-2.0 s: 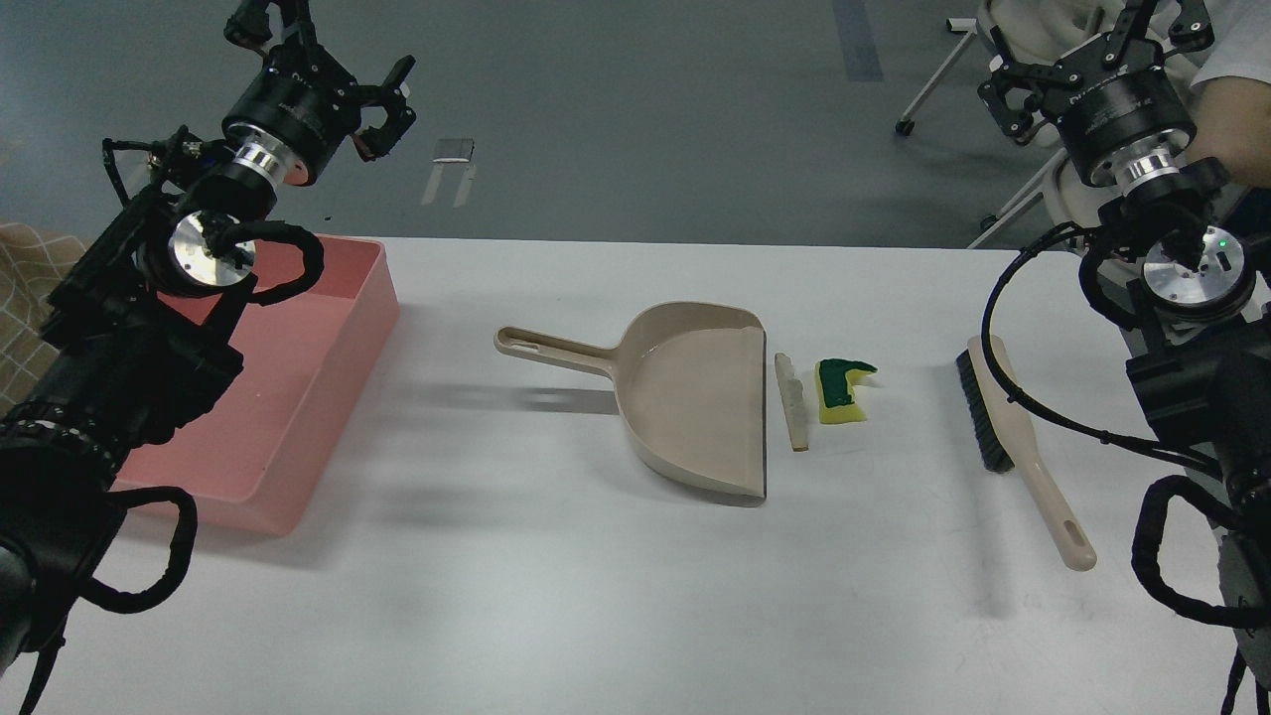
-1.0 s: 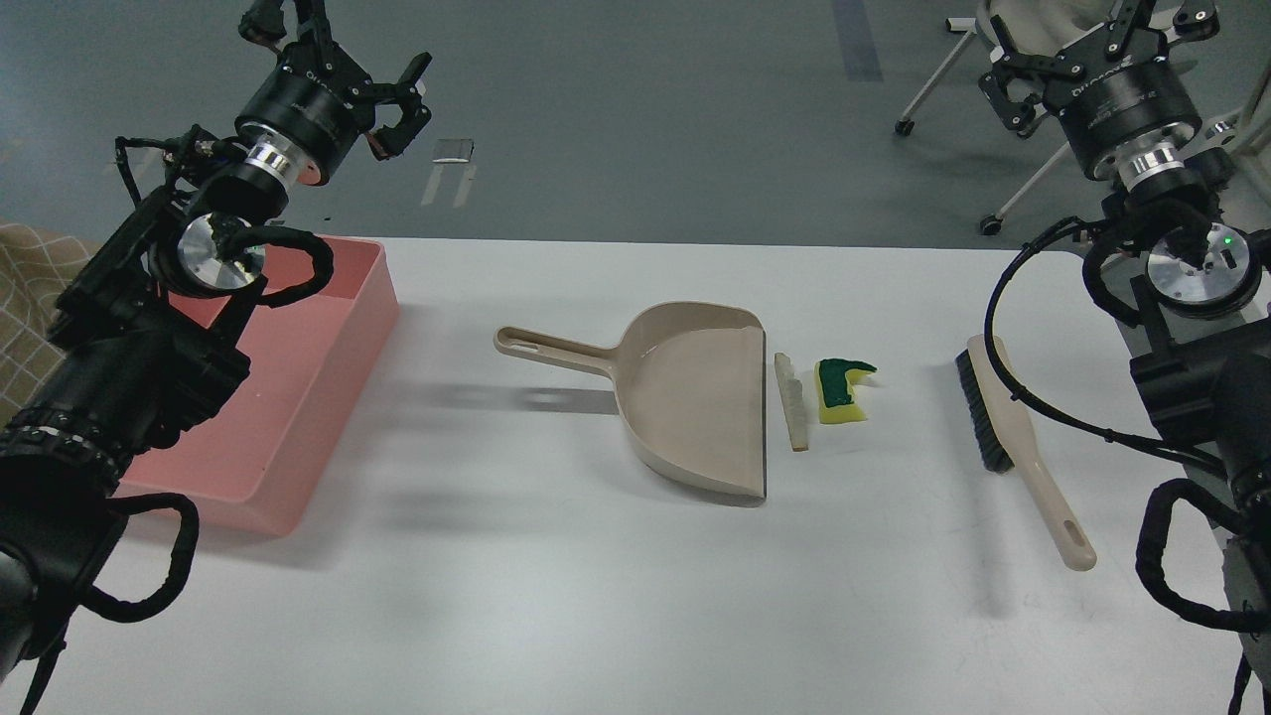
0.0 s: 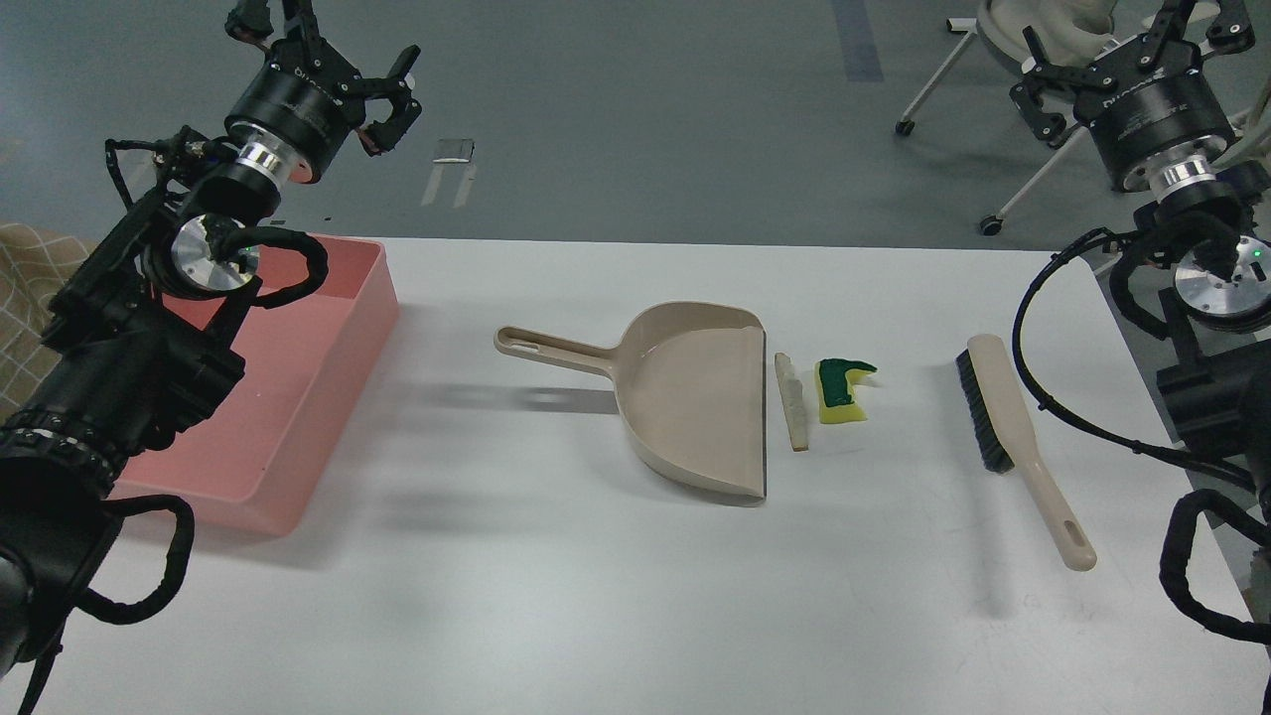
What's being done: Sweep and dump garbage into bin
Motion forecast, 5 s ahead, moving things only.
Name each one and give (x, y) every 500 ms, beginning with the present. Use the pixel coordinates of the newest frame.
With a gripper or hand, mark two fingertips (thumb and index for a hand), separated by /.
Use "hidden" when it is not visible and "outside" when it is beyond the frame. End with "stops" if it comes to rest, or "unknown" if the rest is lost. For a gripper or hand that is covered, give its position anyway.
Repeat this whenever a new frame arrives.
robot's right gripper: outside/(1040, 23) outside/(1072, 16) outside/(1067, 9) (1085, 14)/(1017, 111) (1157, 72)/(1137, 166) (1033, 258)/(1074, 321) (1024, 358)/(1108, 368) (1041, 441)/(1130, 440) (999, 477)/(1079, 479) (997, 489)/(1062, 492) (1001, 496)/(1032, 497)

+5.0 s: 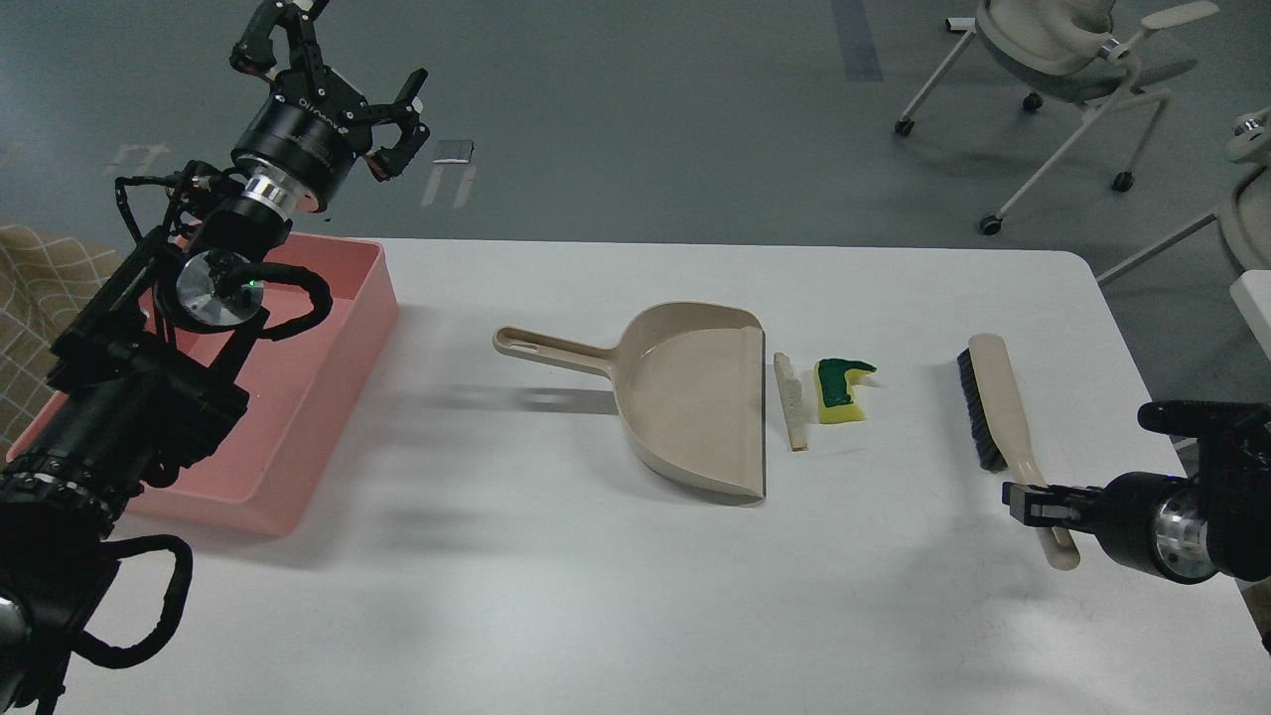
beige hand brush: (1011, 437) (996, 430) (1001, 381) (997, 380) (1001, 387) stops
robot's left gripper: outside/(416, 70) outside/(411, 71) (336, 23)/(418, 104) (374, 119)/(427, 203) (460, 240)/(468, 302) (522, 339)/(515, 389) (547, 349)/(538, 397) (550, 332)/(542, 381) (553, 322)/(546, 371) (548, 314)/(543, 352) (555, 322)/(550, 357)
robot's right gripper: (1000, 496)/(1030, 498) (1007, 486)/(1010, 487) (1011, 445)/(1011, 445) (1007, 442)/(1007, 442) (1011, 450)/(1011, 450) stops

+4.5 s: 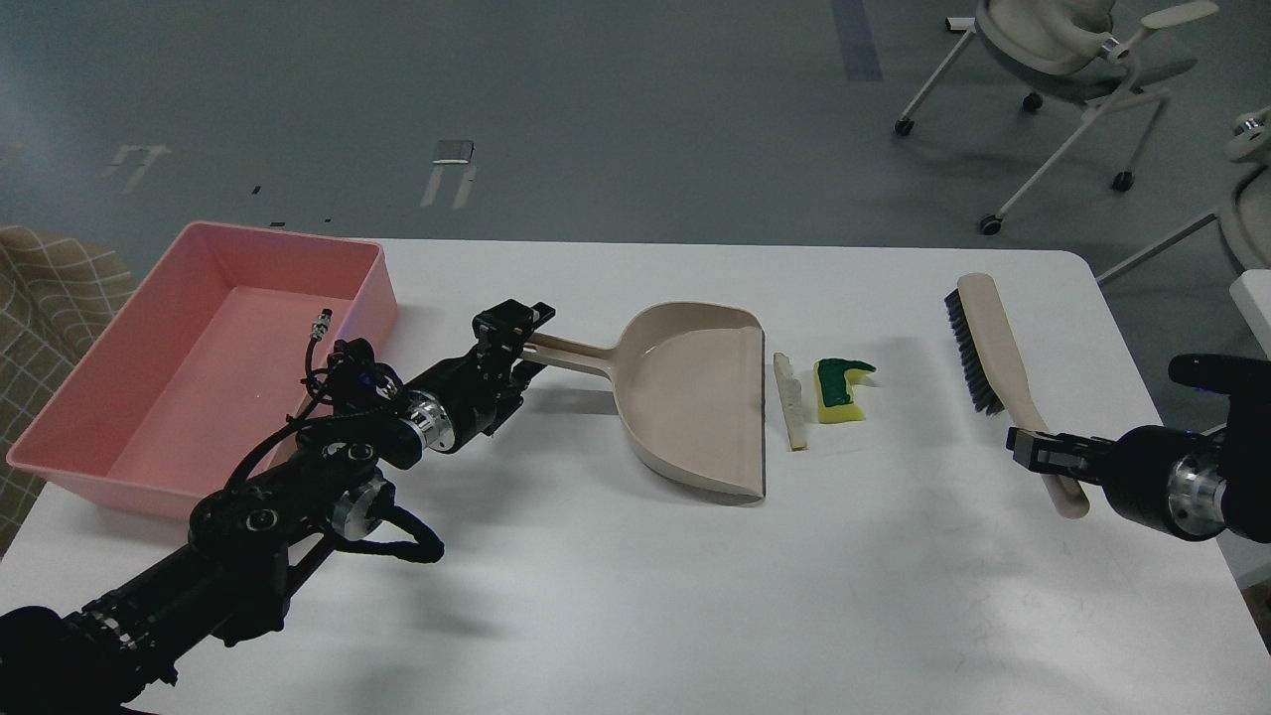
beige dustpan: (671, 391) (675, 384) (679, 377) (680, 372) (677, 383) (675, 380) (677, 379) (681, 379) (685, 362) (691, 332) (693, 322)
beige hand brush: (1007, 379) (1008, 380) (1008, 381) (1008, 386) (1001, 411) (970, 416) (887, 413) (794, 409) (794, 333) (973, 322) (1025, 420)
green and yellow sponge: (842, 391) (842, 391) (842, 391) (842, 391) (842, 391) (842, 391) (801, 391) (732, 389) (704, 346) (717, 326) (719, 318)
piece of white bread: (790, 401) (790, 401) (790, 401) (791, 401) (792, 401) (792, 401) (763, 407) (712, 417) (684, 398) (691, 372) (695, 364)
robot's left gripper: (548, 314)/(543, 352) (555, 321)/(550, 357) (554, 324)/(552, 336) (557, 319)/(556, 327) (561, 324)/(559, 331) (558, 322)/(556, 328) (562, 322)/(560, 328) (562, 322)/(560, 328) (561, 308)/(560, 315) (560, 291)/(559, 298) (560, 279)/(559, 286)
robot's right gripper: (1017, 442)/(1017, 442) (1017, 444)/(1017, 444) (1018, 443)/(1018, 443) (1019, 443)/(1019, 443) (1013, 470)/(1013, 470) (983, 479)/(983, 479) (894, 476)/(894, 476) (800, 469)/(800, 469) (800, 397)/(800, 397) (982, 384)/(982, 384) (1042, 495)/(1042, 495)

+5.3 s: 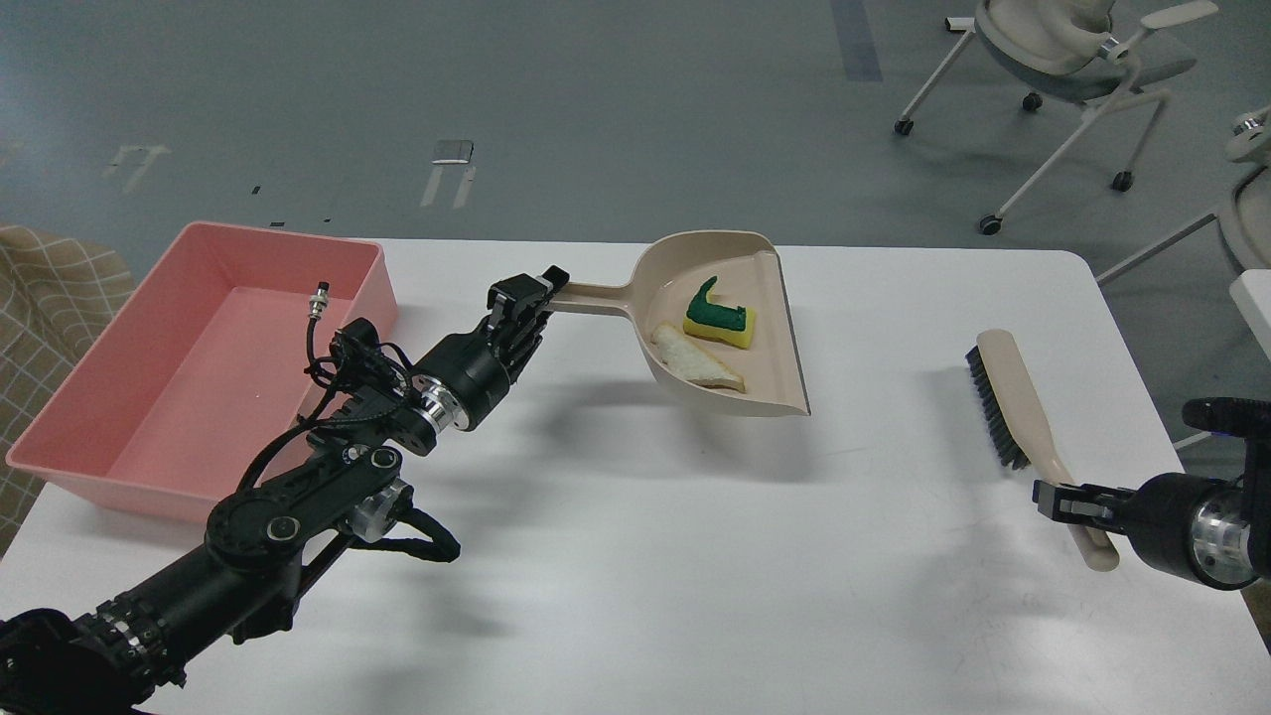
beige dustpan: (693, 320) (693, 320) (692, 319) (691, 318) (691, 318) (690, 318) (689, 318) (666, 295) (626, 257) (585, 218) (488, 190)
green and yellow sponge: (719, 316) (717, 316) (717, 315) (717, 314) (717, 314) (716, 314) (715, 314) (691, 293) (650, 256) (609, 220) (507, 193)
piece of white bread: (695, 362) (693, 362) (692, 361) (691, 360) (691, 359) (691, 358) (691, 358) (668, 336) (630, 299) (591, 261) (495, 235)
robot's left gripper: (561, 279)/(560, 286) (560, 279)/(559, 286) (561, 278)/(560, 286) (559, 278)/(558, 285) (559, 278)/(558, 286) (557, 278)/(557, 285) (557, 278)/(556, 285) (552, 275)/(552, 282) (521, 256)/(520, 264) (436, 193)/(438, 203) (317, 147)/(321, 158)
robot's right gripper: (1044, 496)/(1044, 496) (1043, 497)/(1053, 499) (1026, 496)/(1054, 501) (1018, 490)/(1066, 500) (1012, 491)/(1083, 505) (1014, 491)/(1095, 508) (1006, 491)/(1086, 510) (1045, 399)/(1124, 425) (1042, 215)/(1097, 264) (1062, 119)/(1040, 204) (1117, 115)/(1033, 189)

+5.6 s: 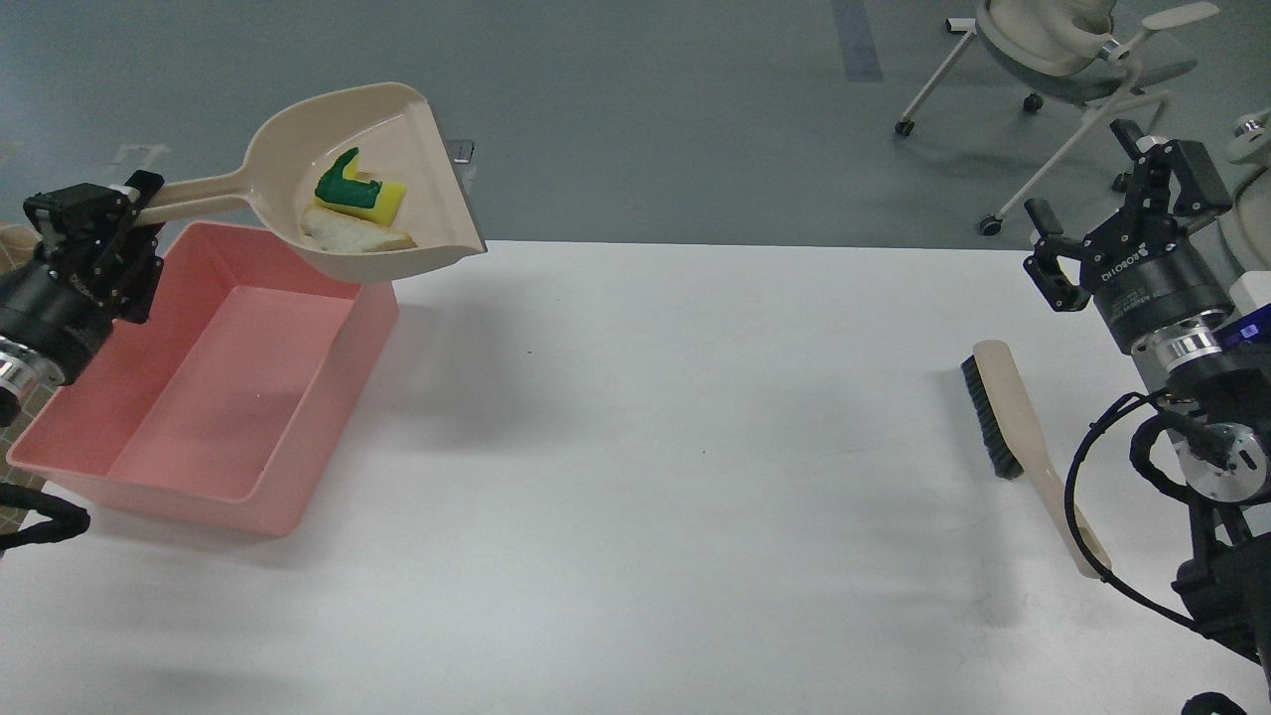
beige dustpan: (344, 185) (257, 232) (177, 261) (147, 293) (139, 261) (128, 227) (224, 113) (372, 107) (580, 241) (701, 360) (684, 407)
green and yellow sponge: (357, 191) (275, 238) (196, 266) (198, 305) (261, 323) (305, 340) stops
piece of white bread: (353, 232) (269, 279) (189, 304) (177, 343) (256, 347) (328, 306) (332, 314) (332, 316) hidden hidden (332, 316)
passer-by's left hand: outside outside outside outside outside outside outside outside outside (785, 89)/(797, 106) (355, 28)/(388, 44)
robot's left gripper: (149, 183)/(156, 195) (63, 220)/(69, 233) outside outside outside outside outside outside/(133, 12) (447, 191)/(448, 202) (565, 305)/(562, 315) (562, 335)/(550, 370)
robot's right gripper: (1123, 123)/(1038, 195) (1114, 128)/(1032, 201) (1124, 125)/(1042, 199) (1122, 129)/(1040, 202) (1122, 140)/(1041, 212) (1136, 161)/(1055, 231) (1174, 142)/(1084, 214) (1217, 162)/(1121, 231) (1220, 177)/(1125, 245) stops

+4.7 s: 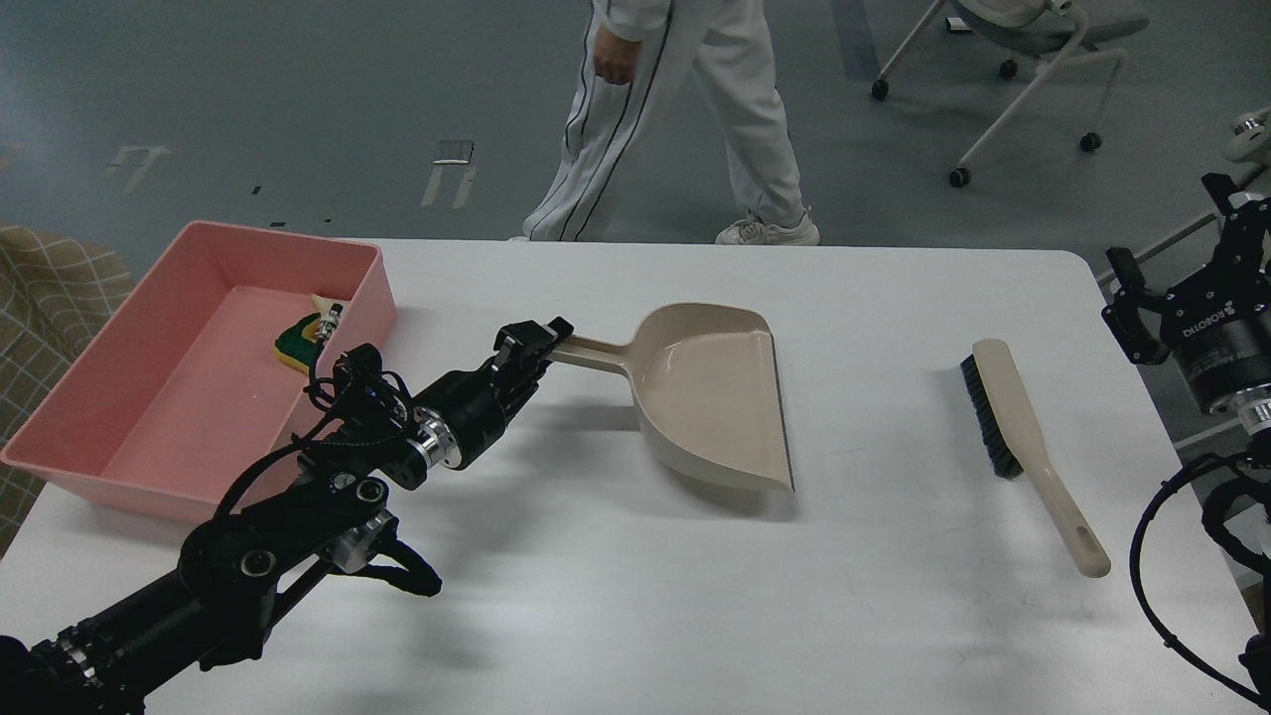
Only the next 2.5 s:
passer-by's left hand: (596, 69)/(608, 83) (318, 22)/(353, 38) outside outside outside outside
robot's left gripper: (565, 330)/(561, 341) (548, 338)/(534, 378) (460, 292)/(444, 336) (354, 121)/(373, 195) (209, 30)/(298, 104) (249, 62)/(340, 126)
robot's right gripper: (1217, 176)/(1122, 244) (1215, 175)/(1121, 242) (1214, 178)/(1120, 246) (1223, 156)/(1125, 224) (1248, 91)/(1127, 158) (1175, 90)/(1067, 156)

